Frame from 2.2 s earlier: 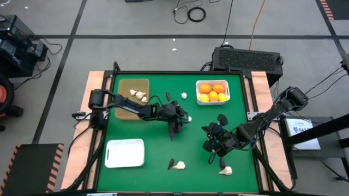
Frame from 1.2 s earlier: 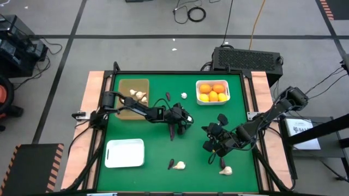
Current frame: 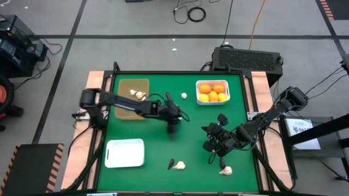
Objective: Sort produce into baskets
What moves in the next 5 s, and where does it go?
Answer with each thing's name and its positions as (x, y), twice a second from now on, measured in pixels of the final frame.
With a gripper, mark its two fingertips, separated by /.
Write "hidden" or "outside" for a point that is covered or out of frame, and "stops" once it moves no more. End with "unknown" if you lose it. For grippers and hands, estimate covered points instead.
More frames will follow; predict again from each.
robot's left gripper: (179, 116)/(180, 120) (146, 99)/(147, 103) (135, 100)/(137, 105) (135, 99)/(137, 107) (154, 118)/(155, 126) (171, 154)/(167, 164) (184, 165)/(181, 175) (184, 162)/(180, 174) (185, 159)/(182, 172) (185, 159)/(181, 170) (184, 161)/(182, 168)

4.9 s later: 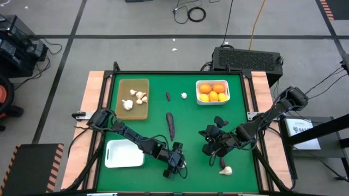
cream garlic bulb with stem: (180, 166) hidden hidden hidden hidden hidden (125, 95) stops
robot's left gripper: (184, 161)/(182, 168) (180, 148)/(178, 154) (154, 108)/(154, 114) (128, 87)/(131, 91) (123, 84)/(129, 90) (143, 100)/(147, 106) (174, 144)/(172, 154) (206, 173)/(204, 184) (224, 171)/(223, 182) (220, 169)/(220, 179) (220, 169)/(220, 179)
robot's right gripper: (199, 132)/(199, 132) (199, 132)/(199, 132) (199, 132)/(199, 132) (199, 132)/(199, 132) (199, 132)/(199, 132) (199, 132)/(199, 132) (200, 141)/(200, 141) (218, 168)/(218, 168) (236, 166)/(236, 166) (237, 160)/(237, 160) (237, 159)/(237, 159)

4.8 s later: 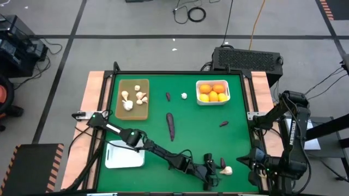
pinkish garlic bulb with stem: (226, 171) (226, 171) (222, 173) (199, 140) (174, 108) hidden hidden hidden hidden hidden (127, 98)
robot's left gripper: (220, 170)/(220, 180) (220, 171)/(220, 176) (217, 171)/(217, 172) (194, 138)/(194, 138) (168, 107)/(168, 108) (139, 95)/(140, 96) (126, 97)/(126, 97) (125, 97)/(126, 100) (148, 95)/(150, 101) (173, 96)/(174, 103) (183, 94)/(183, 103)
robot's right gripper: (237, 159)/(237, 159) (237, 159)/(237, 159) (236, 161)/(236, 161) (222, 153)/(222, 153) (207, 142)/(207, 142) (197, 125)/(197, 125) (189, 120)/(189, 120) (188, 114)/(188, 114) (190, 115)/(190, 115) (192, 119)/(192, 119) (194, 120)/(194, 120)

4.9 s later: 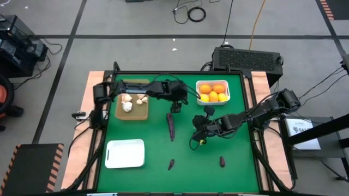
robot's left gripper: (180, 93)/(181, 103) (184, 90)/(185, 99) (183, 89)/(184, 98) (183, 92)/(183, 97) (183, 94)/(183, 95) (187, 95)/(187, 95) (173, 83)/(174, 86) (151, 81)/(153, 84) (146, 80)/(149, 83) (145, 86)/(149, 93) (145, 86)/(149, 94)
robot's right gripper: (193, 120)/(193, 120) (197, 119)/(197, 119) (197, 117)/(197, 117) (197, 117)/(197, 117) (197, 117)/(197, 117) (200, 119)/(200, 119) (199, 119)/(199, 119) (187, 105)/(188, 101) (183, 100)/(187, 90) (183, 96)/(188, 87) (186, 97)/(190, 91)

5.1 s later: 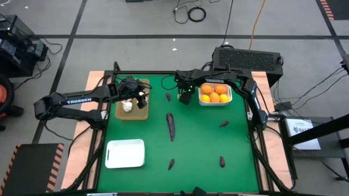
small white garlic bulb: (181, 96) (181, 96) (169, 112) (165, 116) (165, 115) (164, 115) (163, 115) hidden hidden hidden hidden
robot's left gripper: (145, 86)/(149, 94) (154, 90)/(156, 98) (159, 107)/(158, 117) (163, 113)/(162, 123) (164, 111)/(164, 120) (164, 111)/(164, 120) (164, 112)/(164, 117) (162, 103)/(163, 108) (149, 92)/(151, 96) (132, 89)/(134, 93) (129, 90)/(131, 94)
robot's right gripper: (187, 97)/(190, 92) (183, 98)/(183, 97) (169, 114)/(169, 112) (164, 117)/(164, 115) (164, 116)/(164, 115) (163, 116)/(162, 114) (163, 117)/(162, 113) (171, 109)/(171, 104) (182, 103)/(183, 99) (182, 110)/(183, 105) (190, 126)/(191, 120)

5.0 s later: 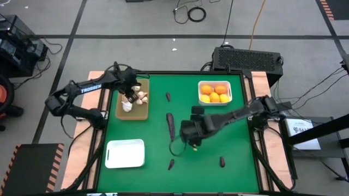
robot's left gripper: (129, 90)/(131, 94) (129, 89)/(133, 94) (132, 88)/(137, 93) (161, 110)/(161, 118) (175, 128)/(170, 135) (176, 130)/(170, 135) (175, 130)/(170, 134) (177, 130)/(174, 133) (168, 126)/(166, 131) (144, 140)/(143, 145) (137, 148)/(136, 153)
robot's right gripper: (190, 126)/(191, 120) (195, 133)/(196, 128) (203, 146)/(205, 141) (195, 158)/(197, 153) (191, 166)/(193, 160) (191, 166)/(193, 160) (191, 165)/(193, 159) (191, 165)/(193, 159) (191, 165)/(193, 159) (188, 163)/(190, 157) (186, 161)/(188, 155)

